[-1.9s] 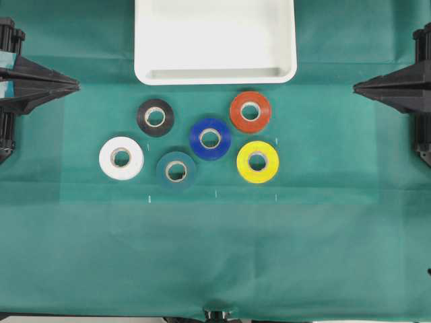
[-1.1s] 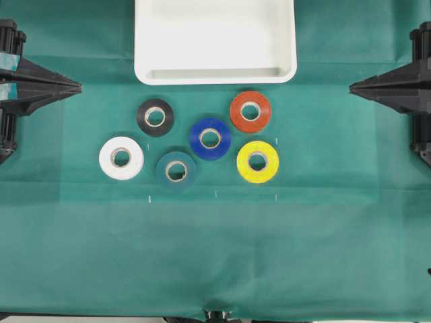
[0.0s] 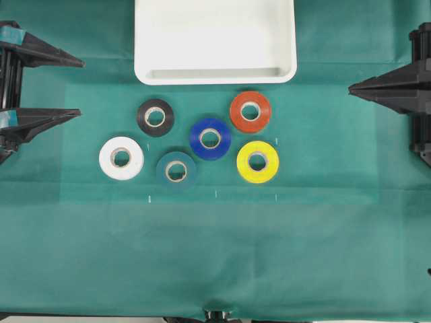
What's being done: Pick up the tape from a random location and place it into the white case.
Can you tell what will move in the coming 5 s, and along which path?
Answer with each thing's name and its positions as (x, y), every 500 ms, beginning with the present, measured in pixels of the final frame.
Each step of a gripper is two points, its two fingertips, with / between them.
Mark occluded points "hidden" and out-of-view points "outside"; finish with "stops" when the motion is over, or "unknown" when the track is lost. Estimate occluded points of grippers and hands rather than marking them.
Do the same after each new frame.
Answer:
robot's left gripper: (84, 61)/(78, 122) (126, 63)/(122, 124) (194, 67)/(192, 127) (208, 66)/(207, 126) (208, 71)/(207, 128) (206, 77)/(206, 131) (199, 84)/(201, 136) (198, 84)/(200, 136) (199, 84)/(201, 136) (202, 86)/(205, 137) (202, 98)/(206, 145)
robot's right gripper: (363, 96)/(363, 92) (363, 96)/(363, 92) (361, 96)/(361, 93) (361, 97)/(361, 93) (360, 98)/(360, 94) (359, 98)/(359, 94) (359, 99)/(359, 95) (357, 100)/(357, 97) stops

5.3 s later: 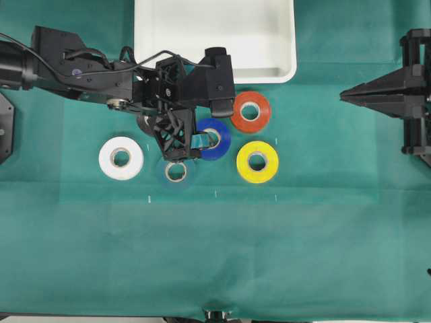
blue tape roll: (210, 139) (210, 139) (210, 139) (210, 139) (207, 141) (206, 143) (207, 145) (208, 142) (207, 136) (206, 130) (205, 129)
robot's left gripper: (206, 102)/(210, 147) (203, 102)/(208, 145) (203, 106)/(208, 147) (203, 106)/(209, 147) (203, 109)/(208, 144) (204, 128)/(205, 139) (205, 130)/(206, 141) (211, 122)/(212, 134) (210, 112)/(211, 125) (207, 107)/(208, 120) (205, 107)/(206, 121)

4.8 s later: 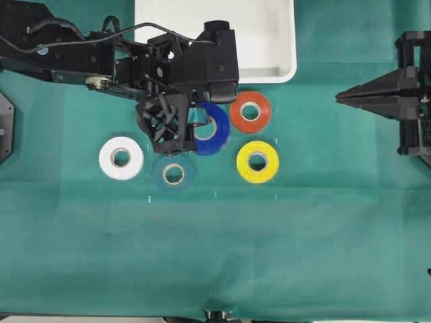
blue tape roll: (205, 129) (205, 129) (205, 129) (205, 119) (203, 101) (196, 41) (193, 27) (191, 25) (189, 22) (194, 26) (195, 27)
robot's left gripper: (205, 107)/(206, 120) (205, 107)/(206, 121) (205, 107)/(206, 121) (205, 107)/(206, 121) (204, 80)/(206, 94) (191, 17)/(196, 29) (186, 0)/(191, 12) (186, 0)/(191, 12) (184, 3)/(189, 15) (189, 10)/(195, 20) (189, 11)/(195, 20)

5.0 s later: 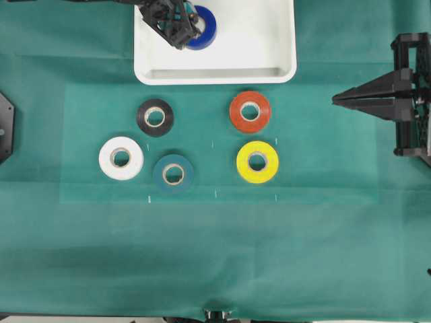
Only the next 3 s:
blue tape roll: (195, 27) (195, 35) (199, 38) stops
robot's left gripper: (190, 11)/(195, 20) (190, 19)/(195, 28) (186, 5)/(206, 37) (185, 5)/(205, 39) (187, 2)/(206, 39) outside/(197, 36) outside/(195, 31)

